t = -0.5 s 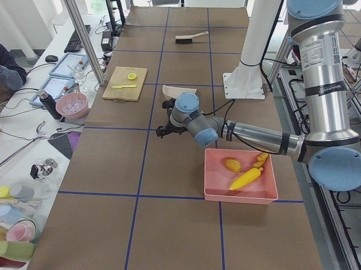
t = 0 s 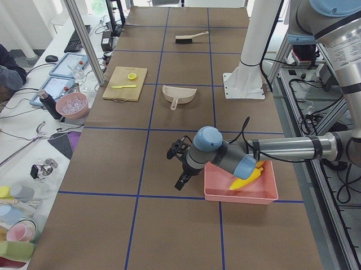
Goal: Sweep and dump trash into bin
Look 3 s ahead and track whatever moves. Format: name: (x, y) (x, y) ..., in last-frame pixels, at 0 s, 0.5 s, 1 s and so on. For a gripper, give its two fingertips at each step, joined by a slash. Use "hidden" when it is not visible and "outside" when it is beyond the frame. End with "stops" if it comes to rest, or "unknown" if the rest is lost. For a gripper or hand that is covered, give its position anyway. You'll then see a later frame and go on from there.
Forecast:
robot's left gripper: (179, 187)/(190, 172) (194, 191)/(196, 171) (195, 189)/(187, 169) (191, 192)/(183, 173) (184, 193)/(179, 174) (176, 196)/(173, 177) (171, 196)/(168, 176)

